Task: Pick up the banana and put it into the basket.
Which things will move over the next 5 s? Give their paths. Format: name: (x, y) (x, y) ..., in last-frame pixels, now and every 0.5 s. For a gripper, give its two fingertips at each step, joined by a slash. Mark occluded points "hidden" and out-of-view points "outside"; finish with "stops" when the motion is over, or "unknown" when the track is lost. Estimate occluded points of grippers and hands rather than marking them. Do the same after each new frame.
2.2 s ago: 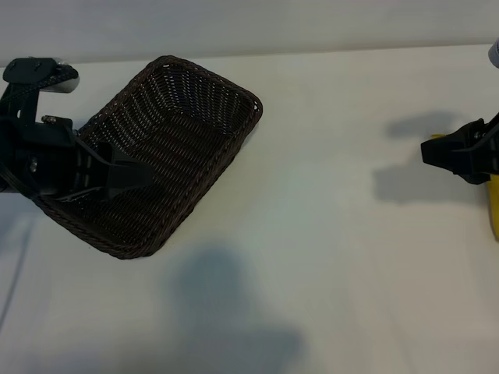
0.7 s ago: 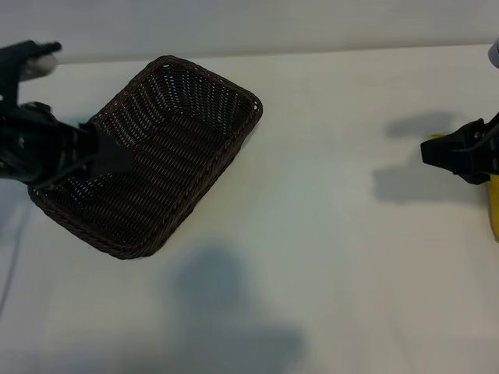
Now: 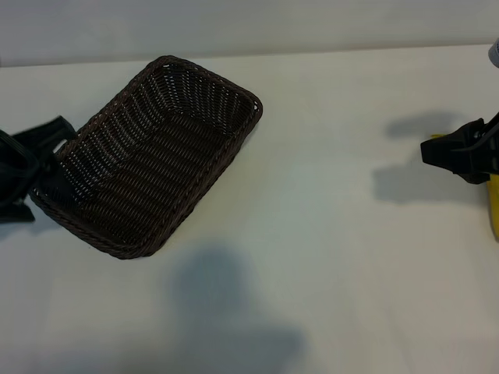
dark brown wicker basket: (150, 157) (150, 157) (150, 157) (150, 157) (150, 157) (151, 157) (159, 154) (172, 149) (185, 141) (200, 125) (227, 147)
robot's left gripper: (29, 212)/(66, 185) (60, 241)/(94, 212) (48, 238)/(81, 208) (52, 235)/(84, 205) (67, 237)/(97, 209) (78, 241)/(106, 215) (87, 231)/(99, 219) (88, 229)/(100, 217) (100, 205)/(109, 197) (92, 144)/(102, 140) (123, 152)/(133, 151)

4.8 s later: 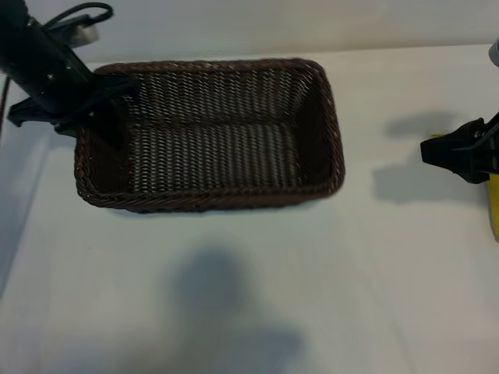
dark brown wicker basket: (211, 135) (244, 161) (264, 171) (269, 171) stops
robot's left gripper: (109, 142)/(119, 140) (148, 160)/(157, 159) (175, 171)/(183, 169) (180, 172)/(189, 170) (174, 174)/(203, 168) (154, 167)/(186, 164) (137, 131)/(171, 129) (56, 84)/(95, 83) (7, 83)/(48, 82) outside/(12, 64) outside

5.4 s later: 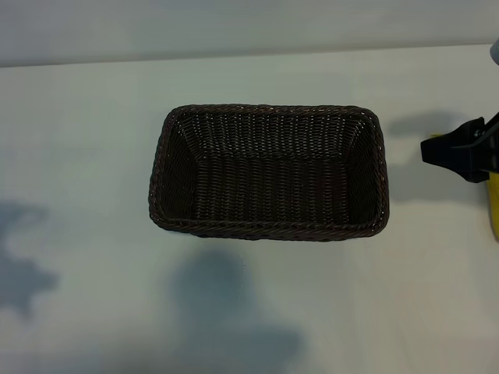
robot's right gripper: (428, 151)/(463, 143) (428, 152)/(463, 143) (429, 149)/(464, 140) (437, 151)/(473, 143) (449, 122)/(487, 115) (466, 138)/outside (484, 157)/outside outside (491, 168)/outside (482, 183)/outside (486, 184)/outside

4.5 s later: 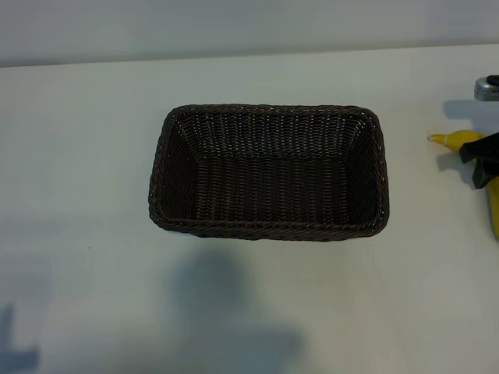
yellow banana: (485, 174) (484, 175) (495, 132) (482, 113) (396, 103) (324, 123) (287, 139) (272, 152) (267, 161) (267, 165) (269, 170)
robot's right gripper: (481, 184)/outside (486, 184)/outside outside (494, 123)/outside (394, 114)/(420, 107) (322, 138)/(345, 124) (287, 146)/(297, 122) (276, 162)/(283, 138) (269, 171)/(277, 149) (269, 172)/(276, 149) (268, 173)/(281, 140)

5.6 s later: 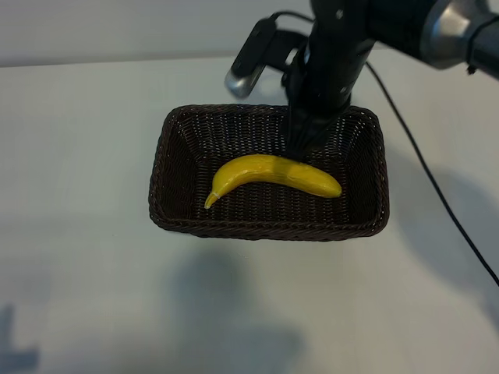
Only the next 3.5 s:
robot's right gripper: (298, 148)/(314, 115) (374, 91)/(406, 75) (482, 72)/outside (497, 84)/outside outside outside outside outside

